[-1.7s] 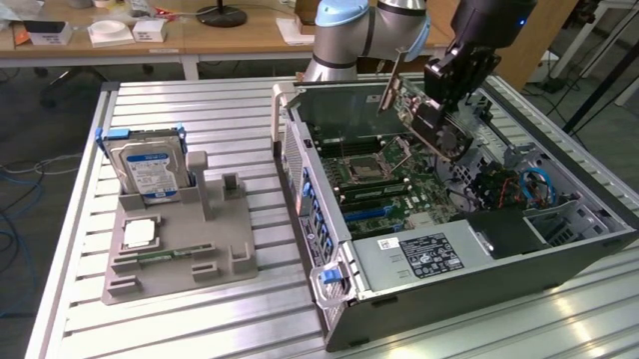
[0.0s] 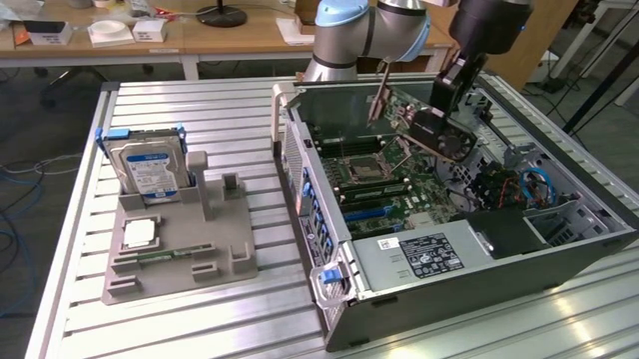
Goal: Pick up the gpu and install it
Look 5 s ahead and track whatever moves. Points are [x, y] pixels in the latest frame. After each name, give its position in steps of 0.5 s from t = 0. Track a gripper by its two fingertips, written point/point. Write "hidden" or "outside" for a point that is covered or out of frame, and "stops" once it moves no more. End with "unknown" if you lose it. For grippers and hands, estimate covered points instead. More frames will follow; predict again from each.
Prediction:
graphics card: [422, 123] [421, 124] [421, 126] [420, 128] [419, 129] [418, 131] [418, 132] stops
gripper: [438, 123]/[433, 127] [437, 124]/[433, 129] [436, 125]/[433, 131] [435, 127]/[433, 133] [434, 129]/[433, 135] [433, 131]/[434, 137] stops

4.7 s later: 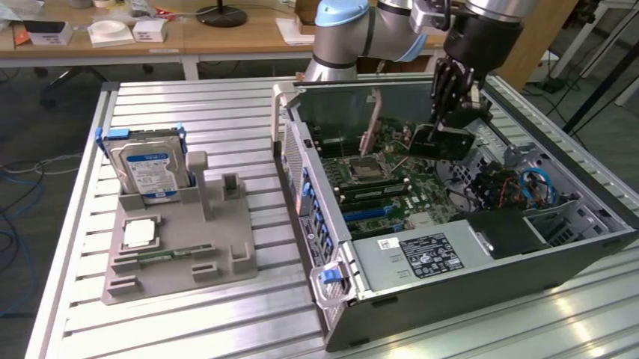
graphics card: [416, 136] [416, 138] [416, 139] [415, 141] [415, 142] [415, 142] [415, 145] [414, 147] stops

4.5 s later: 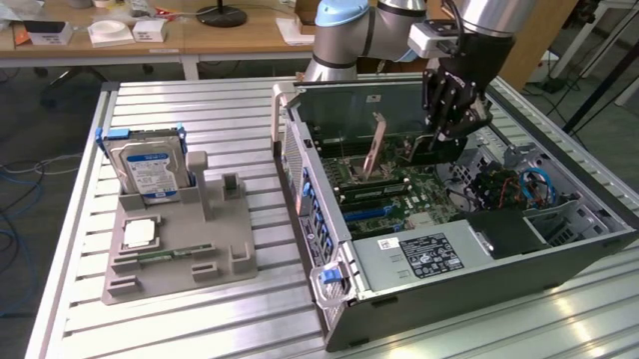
graphics card: [414, 149] [414, 150] [413, 151] [412, 152] [410, 154] [407, 157] [402, 162] [400, 165] stops
gripper: [429, 142]/[434, 149] [428, 144]/[433, 151] [428, 145]/[433, 151] [427, 146]/[432, 152] [426, 147]/[431, 153] [420, 151]/[425, 158] [417, 155]/[421, 162] [414, 160]/[418, 166] stops

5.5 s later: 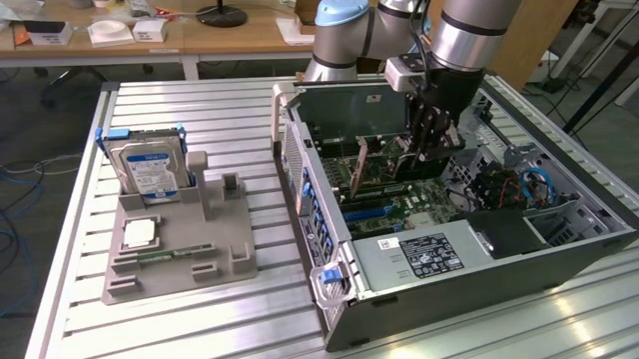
graphics card: [396, 169] [394, 171] [390, 175] [384, 179] [379, 184] [376, 187] [374, 190] [372, 192] [370, 193] stops
gripper: [412, 160]/[416, 167] [412, 162]/[416, 169] [405, 167]/[410, 174] [398, 172]/[402, 179] [392, 176]/[396, 183] [389, 180]/[393, 187] [387, 183]/[391, 190] [385, 186]/[389, 193] [383, 187]/[387, 194] stops

